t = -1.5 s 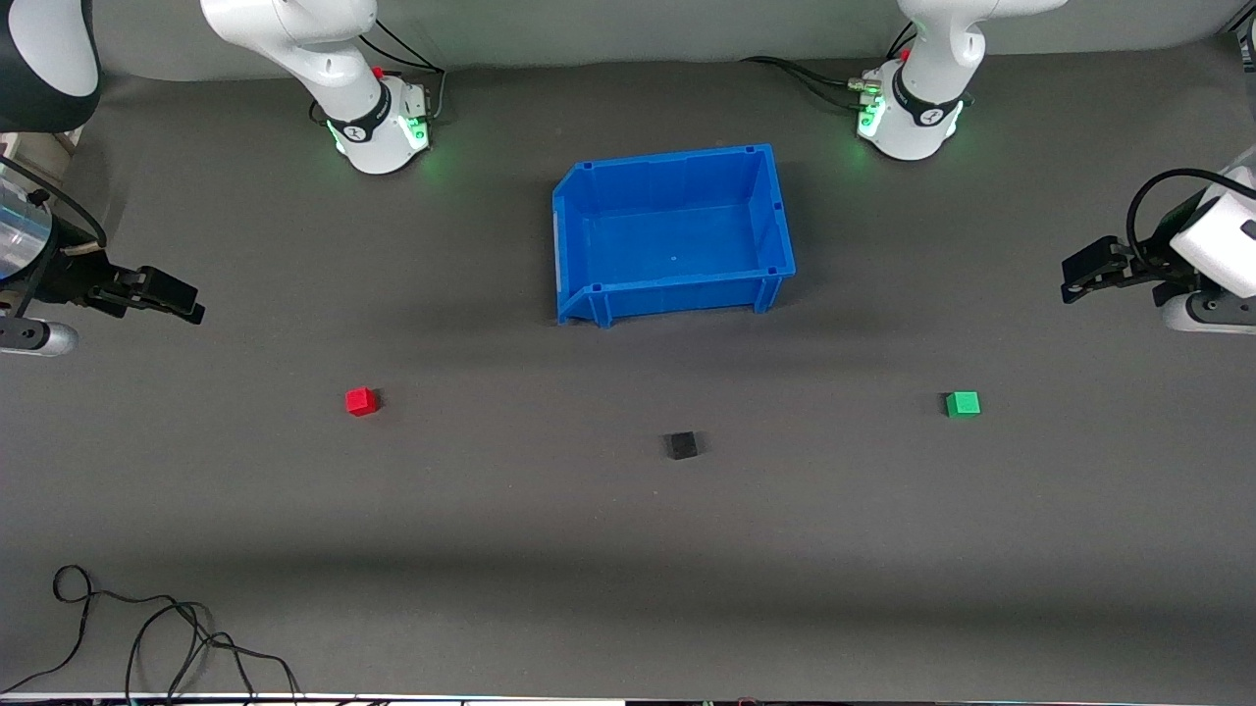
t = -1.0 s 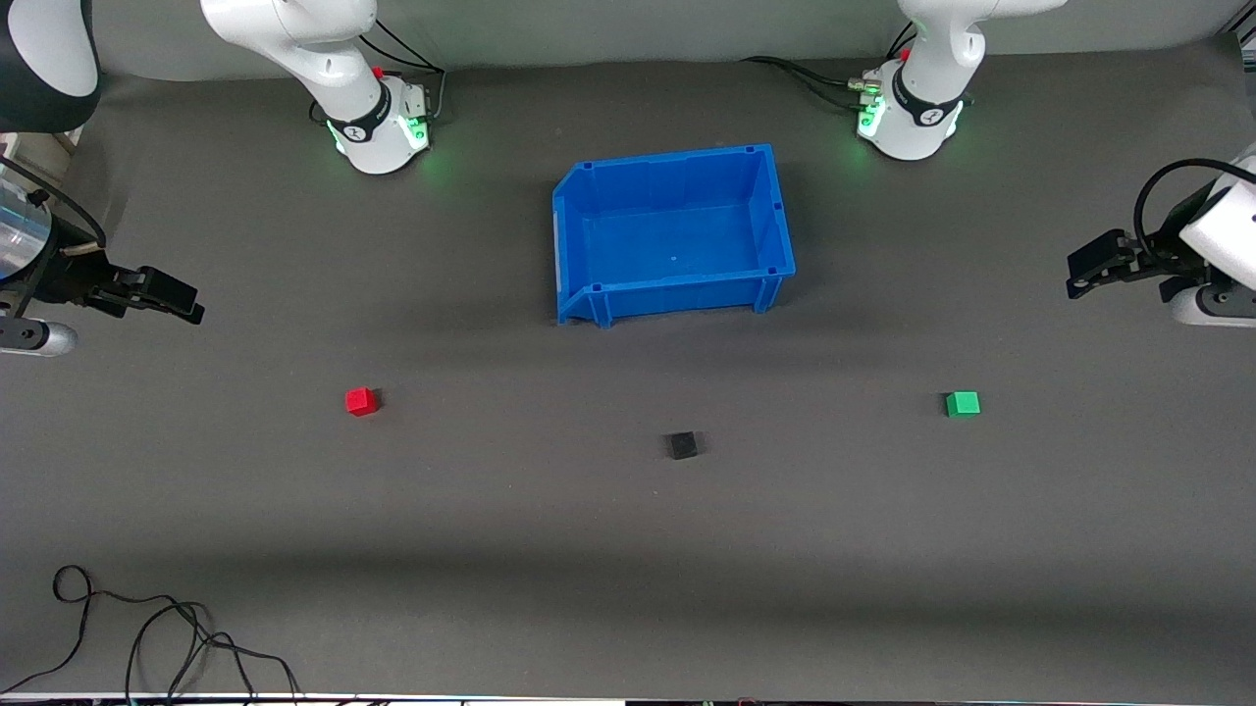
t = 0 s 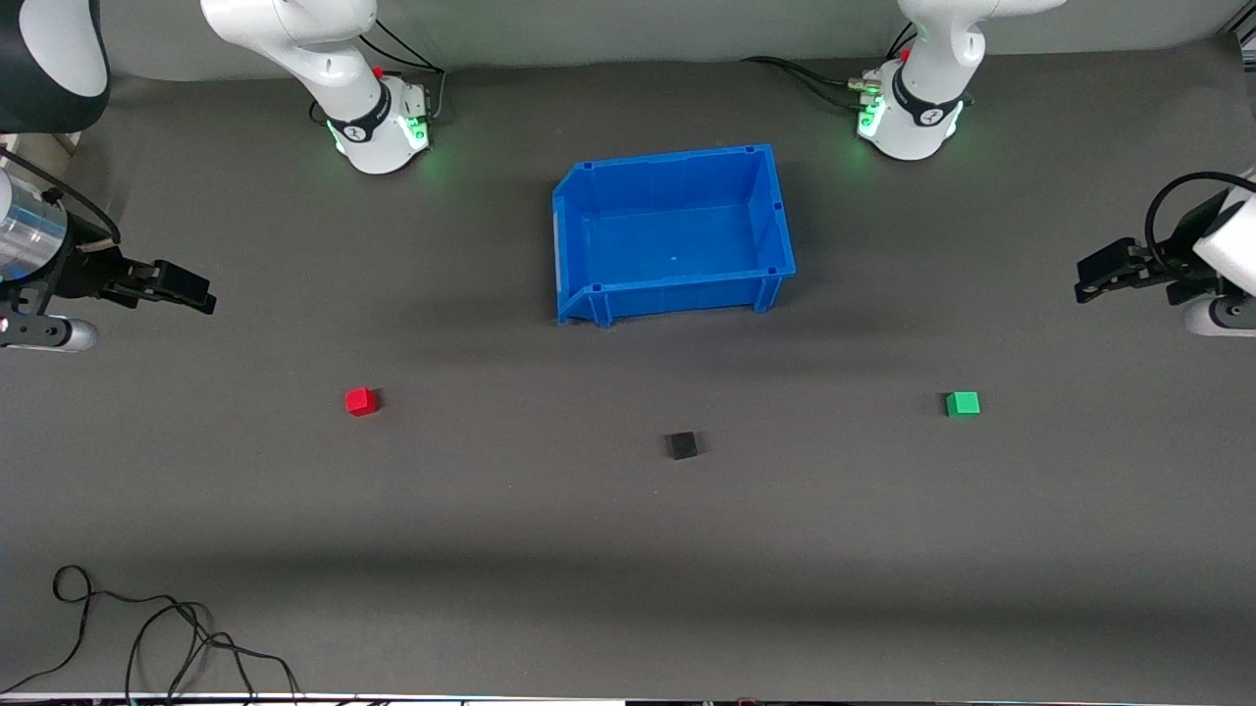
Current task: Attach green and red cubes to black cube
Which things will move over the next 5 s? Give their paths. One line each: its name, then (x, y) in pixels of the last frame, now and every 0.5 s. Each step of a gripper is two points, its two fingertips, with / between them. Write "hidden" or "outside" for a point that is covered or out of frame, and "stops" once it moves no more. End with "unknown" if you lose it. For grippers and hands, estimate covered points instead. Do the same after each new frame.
green cube: (964, 404) (964, 404) (964, 404) (964, 404) (964, 404) (964, 404) (964, 404) (971, 409) (980, 414) (988, 419) (895, 436)
robot's left gripper: (1082, 294)/(1167, 296) (1147, 324)/(1184, 282) (1128, 364)/(1121, 293) (1073, 382)/(1064, 319) (1023, 407)/(1015, 351) (1002, 422)/(990, 369) (985, 428)/(972, 378) (976, 426)/(965, 379) (968, 416)/(963, 396) (991, 433)/(985, 410) (902, 451)/(900, 427)
robot's right gripper: (142, 302)/(213, 308) (231, 348)/(295, 349) (278, 389)/(333, 386) (323, 418)/(373, 411) (330, 420)/(375, 413) (343, 419)/(373, 415) (344, 418)/(372, 415) (345, 418)/(372, 414) (348, 416)/(373, 413) stops

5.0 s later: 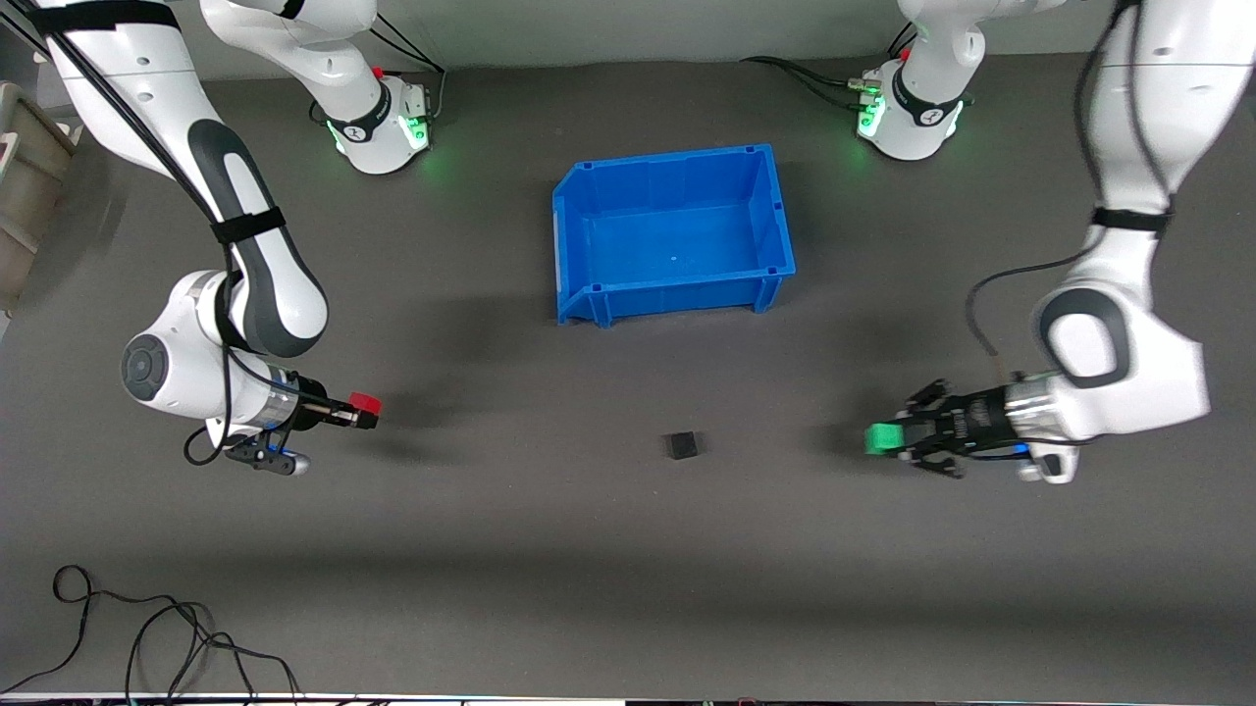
red cube: (365, 408) (442, 416) (519, 425) (569, 434) (593, 435) (610, 427) (617, 424) (622, 424) stops
green cube: (885, 437) (817, 441) (750, 444) (711, 438) (688, 427) (671, 422) stops
black cube: (681, 445) (681, 445) (681, 445) (682, 439) (665, 429) (647, 424) stops
robot's left gripper: (890, 453)/(888, 430) (787, 475)/(785, 451) (739, 465)/(737, 442) (712, 451)/(711, 430) (690, 443)/(689, 421) (671, 436)/(670, 413) (680, 456)/(679, 408) (774, 483)/(775, 427) (941, 447)/(957, 392) (1066, 391)/(1102, 346) (1107, 331)/(1175, 318)
robot's right gripper: (356, 418)/(374, 423) (425, 412)/(438, 429) (510, 422)/(514, 445) (563, 424)/(564, 446) (590, 427)/(590, 449) (603, 417)/(603, 439) (605, 415)/(605, 436) (613, 414)/(613, 435) (621, 415)/(620, 437) (620, 420)/(619, 465) (496, 389)/(513, 441)

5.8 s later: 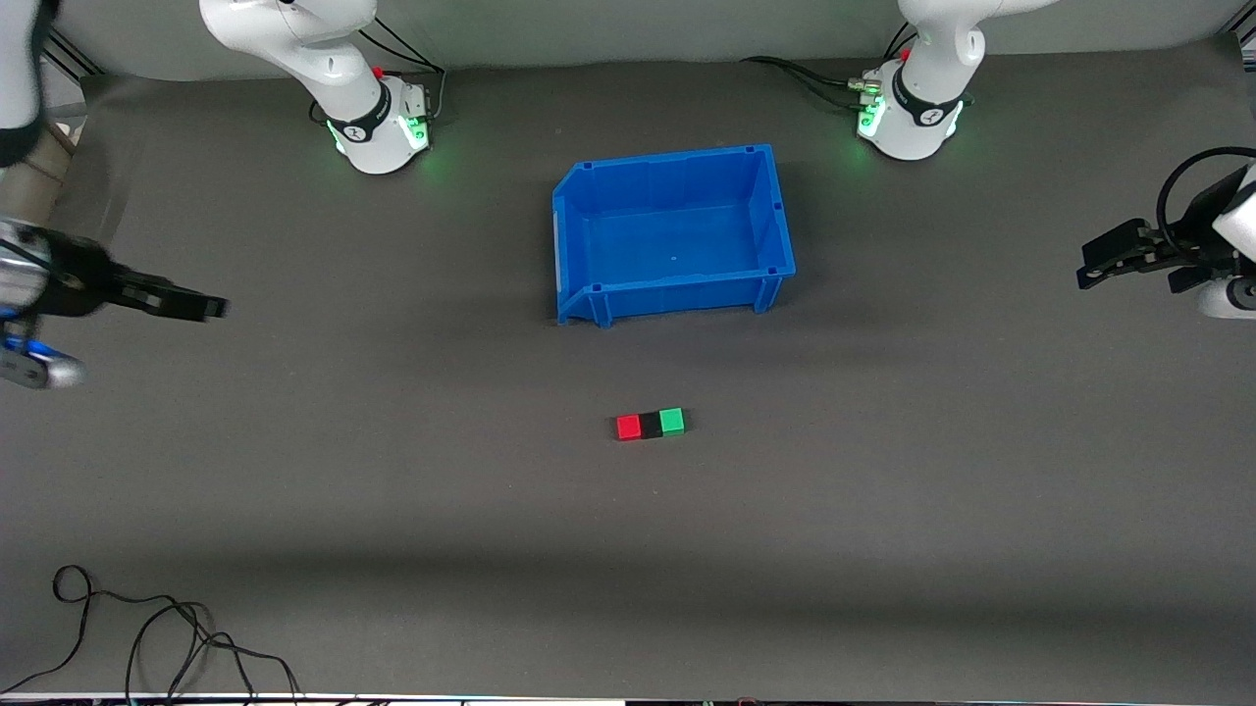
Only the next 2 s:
robot's right gripper: (163, 289)/(218, 307) (130, 320)/(192, 327) (135, 316)/(202, 323) (130, 317)/(197, 323) (104, 315)/(172, 319)

